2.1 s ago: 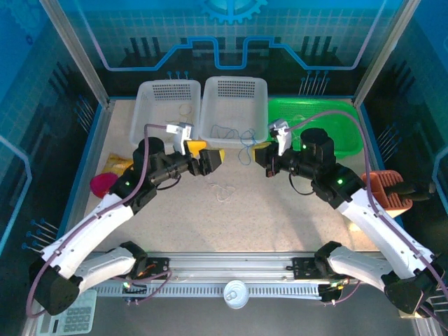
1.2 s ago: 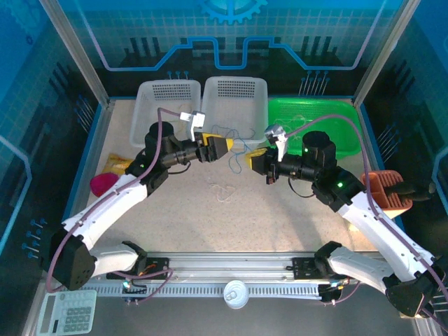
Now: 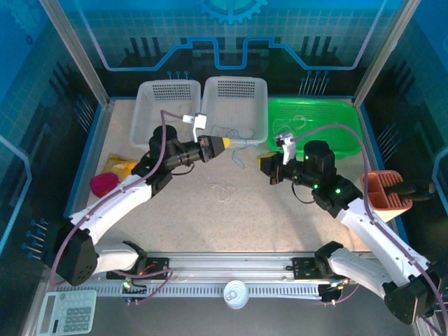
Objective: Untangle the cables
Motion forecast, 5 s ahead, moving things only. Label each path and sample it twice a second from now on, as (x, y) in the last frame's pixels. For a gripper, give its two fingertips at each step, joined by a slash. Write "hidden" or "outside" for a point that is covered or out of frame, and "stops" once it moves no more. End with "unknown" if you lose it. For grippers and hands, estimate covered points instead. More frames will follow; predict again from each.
blue cable: (242, 152) (240, 145) (240, 131) (239, 114) (237, 111) (235, 126) (236, 129) stops
robot's left gripper: (229, 140)/(229, 140) (188, 125)/(188, 125) (190, 112)/(190, 111) (210, 75)/(211, 75) (236, 88)/(236, 88) (226, 94)/(239, 92) (212, 78)/(234, 75) (195, 137)/(214, 134) (185, 157)/(205, 153) stops
robot's right gripper: (258, 158)/(258, 158) (289, 171)/(289, 171) (287, 169)/(287, 169) (263, 140)/(263, 140) (234, 119)/(248, 122) (238, 111)/(256, 112) (234, 157)/(251, 154) (235, 184)/(246, 182) (232, 194)/(240, 194) (229, 192)/(237, 193) (229, 192)/(232, 192)

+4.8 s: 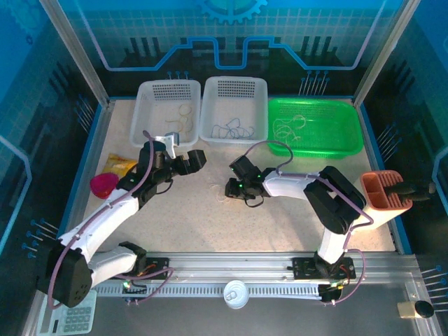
white cable: (223, 192) (222, 187) (225, 178) (232, 169) (234, 172) (236, 171) (238, 167) (236, 164) (236, 166) (238, 165) (242, 162)
robot's left gripper: (184, 158)/(204, 154) (185, 158)/(204, 155) (197, 163)/(213, 157) (211, 159)/(218, 156) (217, 163)/(225, 159) (224, 162)/(227, 161) (226, 161)/(226, 161) (222, 157)/(222, 157) (224, 158)/(224, 158) (224, 159)/(224, 159) (218, 159)/(218, 159)
robot's right gripper: (229, 193)/(234, 193) (231, 192)/(232, 192) (235, 172)/(235, 172) (243, 167)/(243, 167) (244, 170)/(244, 170) (246, 170)/(246, 170) (251, 166)/(251, 166) (253, 164)/(264, 164) (248, 164)/(259, 162) (246, 161)/(246, 161) (268, 146)/(268, 146)

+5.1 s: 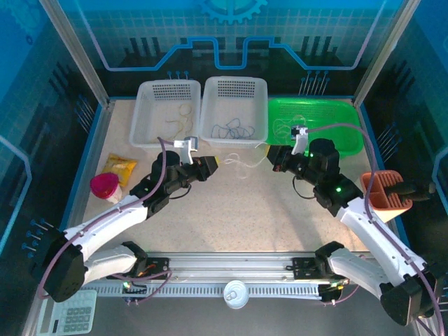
white cable: (243, 161) (243, 155) (241, 162) (233, 164) (233, 161) (236, 143) (260, 134) (280, 130) (284, 129) (289, 128) (296, 130)
robot's left gripper: (216, 159)/(219, 158) (209, 159)/(224, 160) (214, 156)/(229, 159) (232, 149)/(241, 158) (243, 157)/(246, 160) (244, 170)/(247, 171) (244, 174)/(246, 176) (239, 173)/(248, 178) (213, 156)/(230, 165) (202, 155)/(221, 161) (200, 153)/(219, 160)
robot's right gripper: (267, 147)/(267, 147) (265, 137)/(265, 137) (258, 135)/(258, 135) (243, 140)/(243, 140) (238, 133)/(238, 133) (249, 109)/(249, 109) (273, 92)/(273, 92) (287, 87)/(287, 87) (282, 84)/(282, 84) (292, 76)/(292, 76) (310, 84)/(310, 84)

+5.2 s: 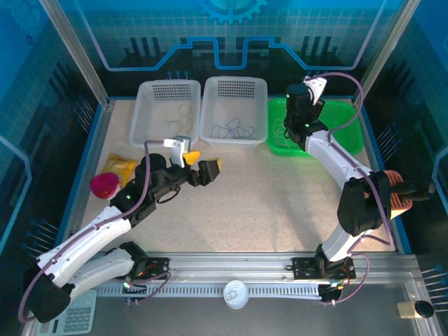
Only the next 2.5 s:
robot's left gripper: (200, 153)/(219, 160) (187, 146)/(209, 150) (127, 149)/(155, 144) (140, 167)/(164, 164) (145, 154)/(168, 153) (146, 155)/(170, 155)
robot's right gripper: (313, 95)/(313, 95) (286, 119)/(311, 125) (291, 148)/(318, 148) (289, 162)/(313, 159) (290, 155)/(314, 152) (288, 157)/(311, 153)

